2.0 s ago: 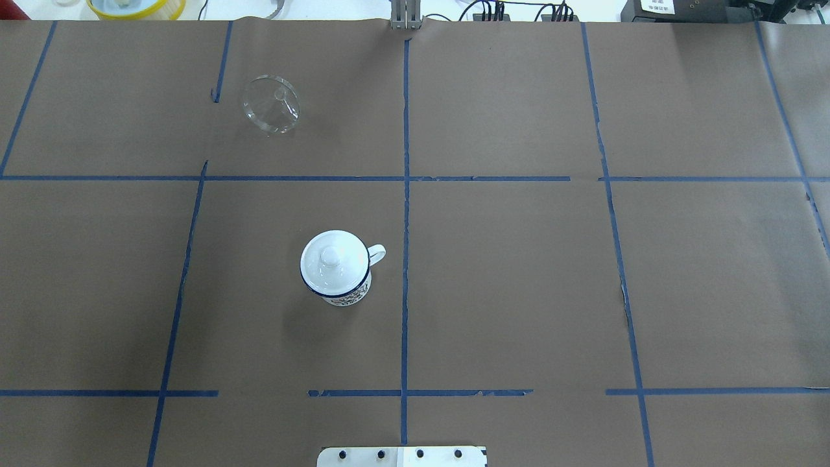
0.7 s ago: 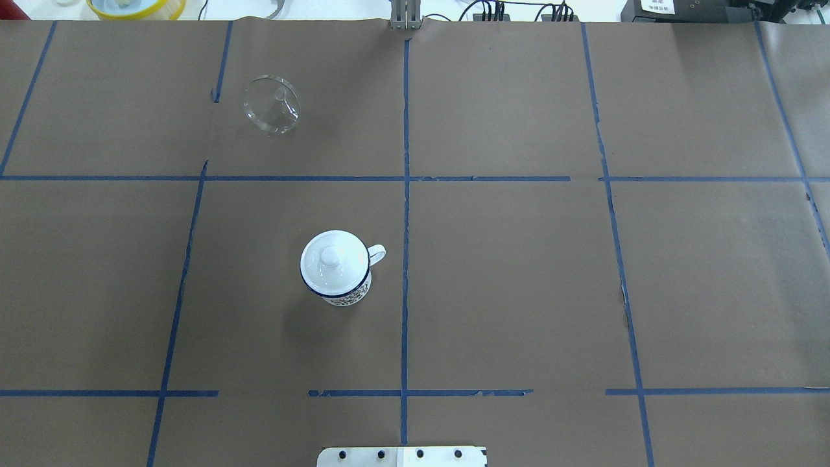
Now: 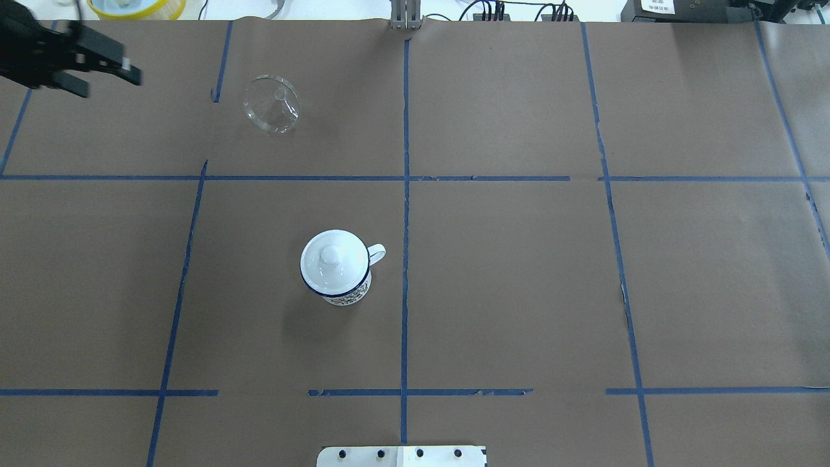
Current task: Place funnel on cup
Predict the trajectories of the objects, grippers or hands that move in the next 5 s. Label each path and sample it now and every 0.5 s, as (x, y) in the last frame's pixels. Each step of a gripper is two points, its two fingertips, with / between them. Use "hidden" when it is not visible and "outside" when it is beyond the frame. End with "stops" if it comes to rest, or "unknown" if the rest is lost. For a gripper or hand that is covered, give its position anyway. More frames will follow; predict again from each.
white round lid with knob: (333, 262) (333, 262) (333, 262) (333, 262) (333, 262) (333, 262) (333, 262) (333, 262) (332, 261) (331, 261) (315, 246)
robot's left gripper: (120, 101)/(170, 89) (270, 179)/(323, 160) (304, 234)/(357, 217) (305, 244)/(358, 228) (309, 254)/(362, 239) (306, 259)/(359, 244) (301, 260)/(355, 245) (303, 260)/(356, 245) (316, 258)/(348, 249) (321, 256)/(341, 250) (302, 240)/(324, 235)

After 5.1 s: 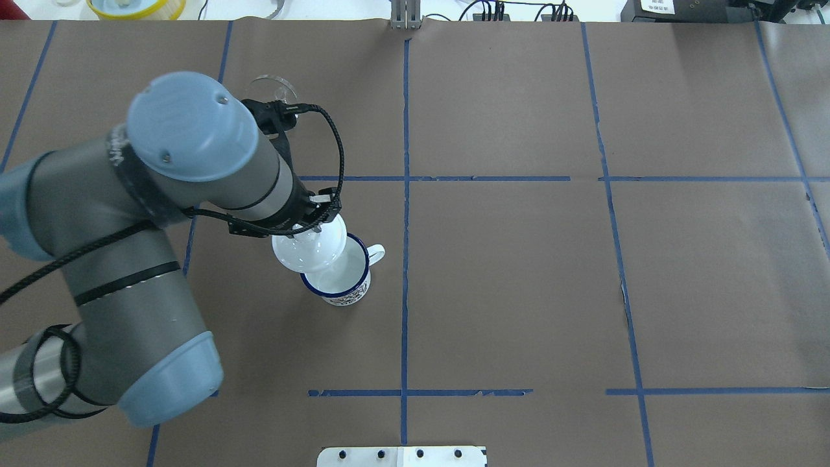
white round lid with knob: (309, 240) (256, 241) (227, 258) (236, 266) stops
robot's left gripper: (293, 234)/(316, 229) (222, 238)/(244, 235) (212, 254)/(232, 251) (223, 261)/(242, 259) (226, 261)/(245, 259) (227, 261)/(246, 259) (219, 254)/(265, 248) (229, 193)/(273, 163) (249, 148)/(268, 101) (263, 113)/(268, 65) (262, 101)/(265, 54)

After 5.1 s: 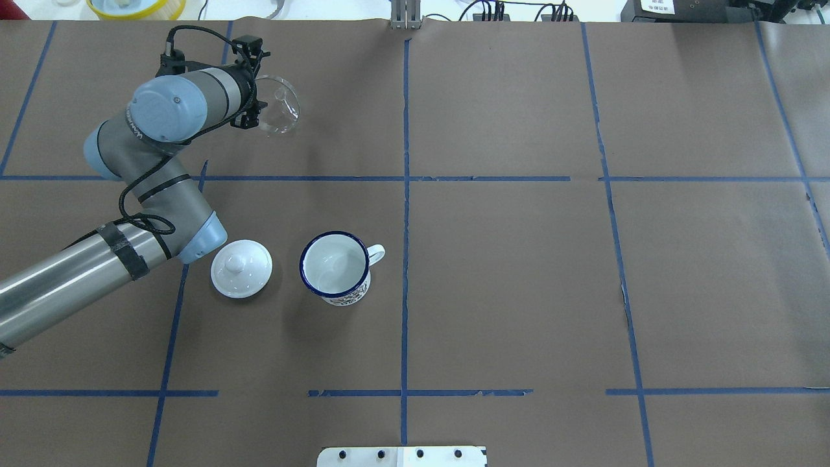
clear glass funnel: (271, 104) (271, 104) (277, 91) (284, 76) (303, 74) (299, 110) (300, 194) (313, 243) (323, 239) hidden hidden
robot's left gripper: (263, 100)/(265, 54) (268, 92)/(270, 58) (270, 70)/(270, 68) (278, 43)/(278, 41) (305, 38)/(306, 36) (306, 77)/(307, 75) (330, 188)/(332, 187) (338, 218)/(340, 217) (357, 215)/(358, 214) (356, 223)/(357, 222) (356, 247)/(357, 246)

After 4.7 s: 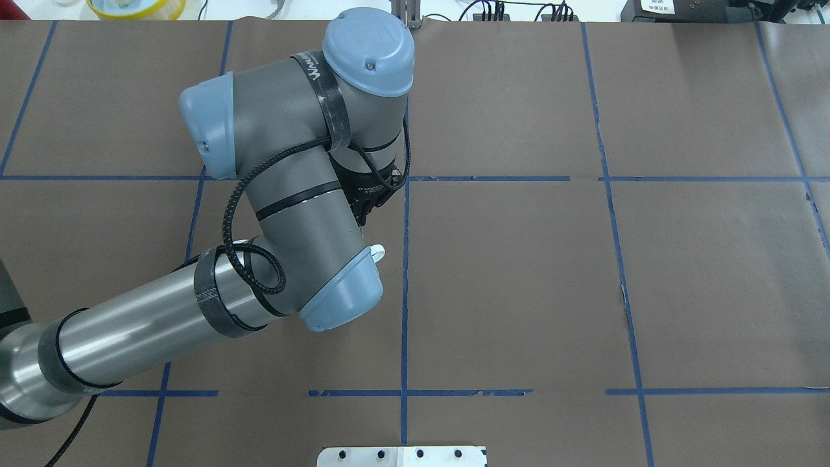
robot's left gripper: (357, 233)/(359, 233) (355, 248)/(357, 247) (359, 247)/(361, 246) (360, 246)/(362, 245) (359, 246)/(361, 246) (343, 240)/(377, 228) (237, 179)/(300, 166) (26, 94)/(96, 103) outside outside outside

